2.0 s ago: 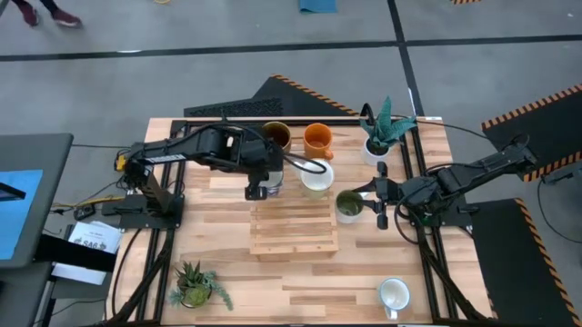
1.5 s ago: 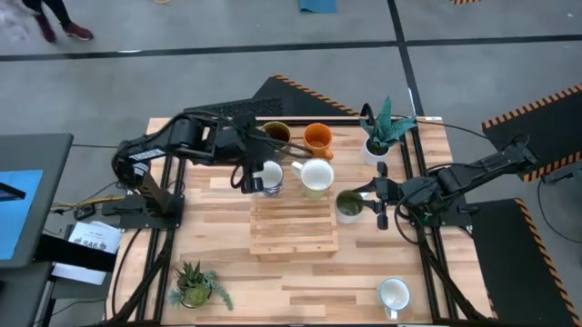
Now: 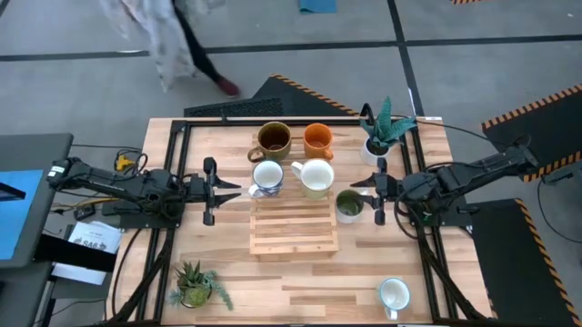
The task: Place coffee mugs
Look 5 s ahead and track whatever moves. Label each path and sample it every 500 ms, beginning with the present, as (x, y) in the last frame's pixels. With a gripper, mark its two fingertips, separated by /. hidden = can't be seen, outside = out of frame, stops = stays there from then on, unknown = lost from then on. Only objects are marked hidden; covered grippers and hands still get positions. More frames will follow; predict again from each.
white mug with green interior: (348, 206) (348, 206) (348, 206) (348, 206) (350, 207) (354, 208) (358, 210) (345, 224) (321, 228) (320, 222) (320, 222)
robot's right gripper: (349, 195)/(350, 186) (351, 196)/(351, 187) (356, 211)/(355, 203) (355, 219)/(355, 211) (355, 221)/(354, 213) (359, 218)/(358, 216) (363, 226)/(362, 224) (352, 244)/(351, 242) (327, 245)/(326, 243) (325, 240)/(325, 238) (320, 243)/(318, 236)

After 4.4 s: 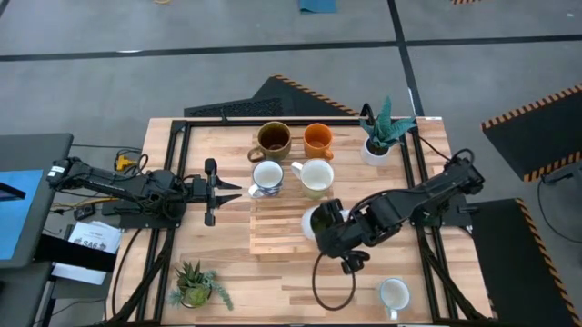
robot's right gripper: (326, 241)/(325, 239) (322, 243)/(320, 236) (314, 240)/(311, 233) (317, 236)/(314, 229) (331, 230)/(329, 222) (359, 206)/(358, 199) (351, 204)/(351, 197) (348, 199)/(349, 192) (348, 199)/(349, 192) (348, 199)/(348, 192) (344, 196)/(344, 189)

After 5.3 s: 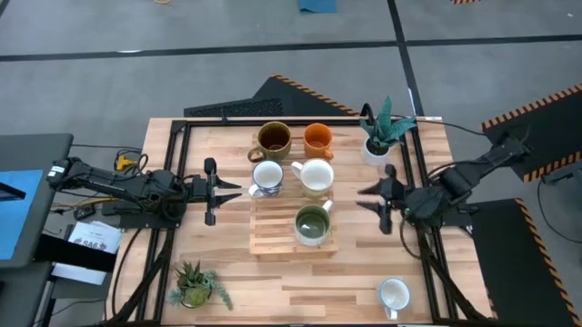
light blue patterned mug: (394, 296) (394, 296) (394, 296) (394, 296) (393, 295) (373, 293) (320, 263) (280, 215) (274, 218) (270, 220) (269, 221)
robot's right gripper: (356, 204)/(358, 193) (385, 265)/(387, 252) (390, 285)/(392, 272) (391, 287)/(391, 273) (389, 283)/(389, 271) (377, 284)/(377, 282) (312, 238)/(311, 236) (280, 196)/(280, 194) (271, 200)/(271, 198) (269, 203)/(269, 201) (271, 206)/(271, 204)

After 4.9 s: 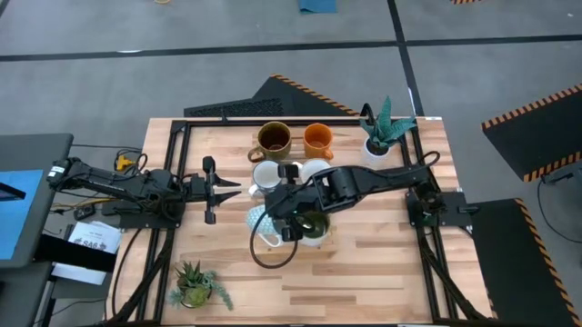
robot's left gripper: (241, 185)/(241, 191) (240, 183)/(240, 189) (240, 194)/(240, 199) (253, 204)/(253, 204) (246, 216)/(246, 216) (246, 215)/(246, 215) (246, 215)/(246, 215) (246, 215)/(246, 215) (253, 215)/(253, 215) stops

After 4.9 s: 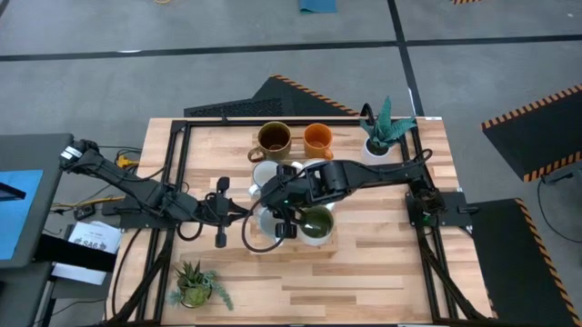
light blue patterned mug: (271, 221) (271, 221) (269, 218) (268, 215) (266, 210) (266, 205) stops
robot's left gripper: (253, 213)/(253, 213) (253, 213)/(253, 213) (253, 213)/(253, 213) (253, 213)/(253, 213) (254, 213)/(254, 213) (254, 209)/(254, 209) (254, 206)/(254, 206) (255, 206)/(255, 206) (253, 204)/(253, 204) (242, 187)/(242, 187) (243, 172)/(243, 172)
robot's right gripper: (268, 210)/(268, 204) (269, 211)/(270, 203) (267, 212)/(268, 198) (266, 202)/(267, 192) (267, 196)/(268, 186) (269, 192)/(269, 182) (275, 182)/(275, 172) (285, 179)/(286, 169) (297, 176)/(297, 166) (314, 175)/(315, 165) (354, 155)/(355, 150)

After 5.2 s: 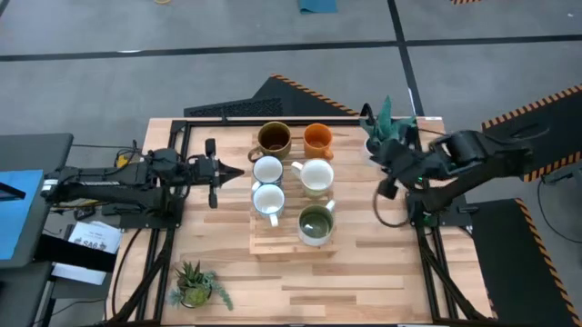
robot's left gripper: (244, 171)/(244, 171) (238, 183)/(238, 183) (231, 194)/(231, 194) stops
robot's right gripper: (370, 159)/(370, 158) (371, 170)/(371, 170) (368, 180)/(368, 180) (368, 184)/(368, 184) (364, 191)/(364, 191) (362, 192)/(362, 192) (360, 197)/(360, 196) stops

